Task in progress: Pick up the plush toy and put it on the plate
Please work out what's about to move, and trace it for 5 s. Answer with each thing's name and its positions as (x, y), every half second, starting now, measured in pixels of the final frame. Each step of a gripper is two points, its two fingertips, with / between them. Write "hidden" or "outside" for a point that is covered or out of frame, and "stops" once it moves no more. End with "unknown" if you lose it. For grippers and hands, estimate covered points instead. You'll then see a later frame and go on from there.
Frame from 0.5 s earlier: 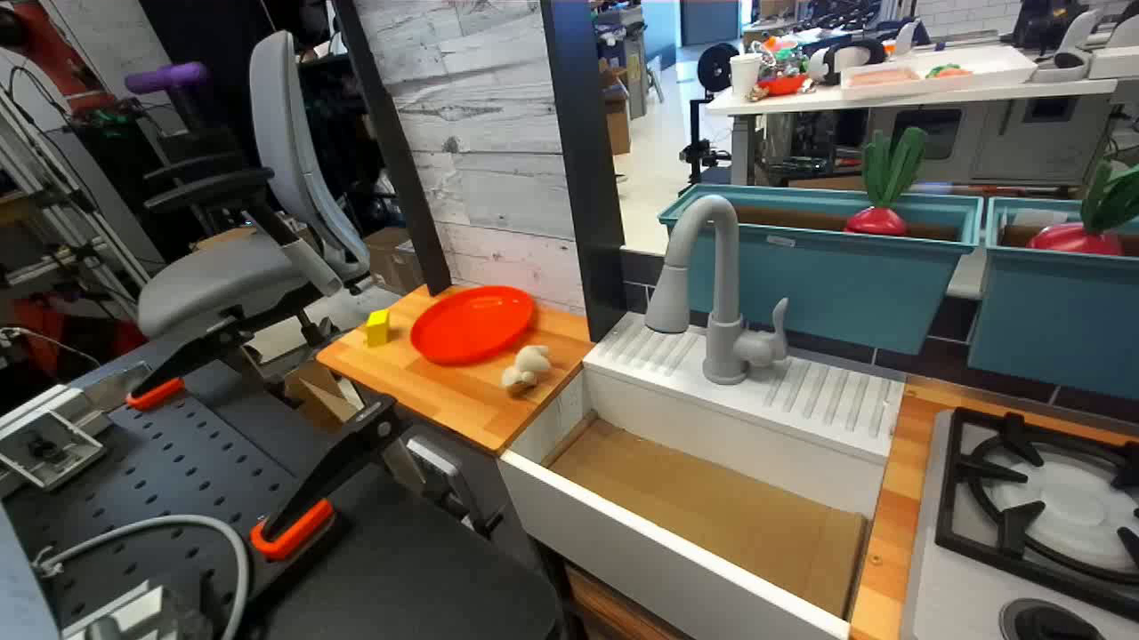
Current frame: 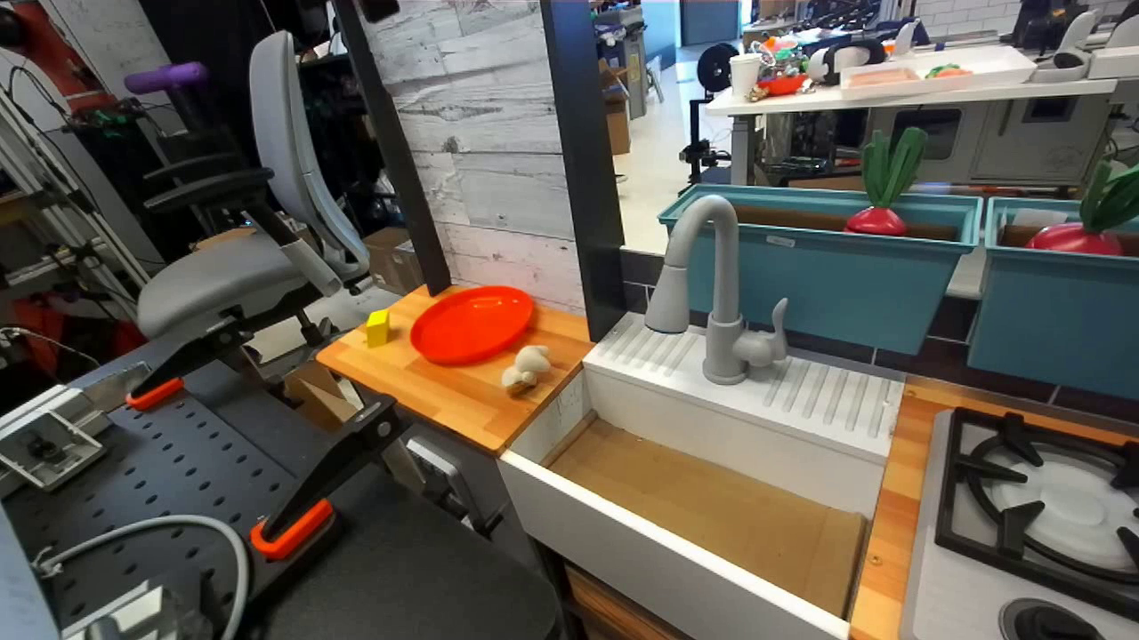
beige plush toy: (525, 370) (525, 370) (525, 370) (525, 370) (525, 367) (527, 345) (485, 323) (426, 323) (377, 343) stops
gripper: (386, 21)/(323, 12) (446, 227)/(392, 204) (512, 353)/(465, 317) (545, 383)/(503, 347) (551, 376)/(525, 355) (551, 345)/(546, 341) (511, 317)/(507, 314) (447, 316)/(443, 313) (396, 343)/(391, 341) (390, 358)/(385, 357) (396, 352)/(391, 351)

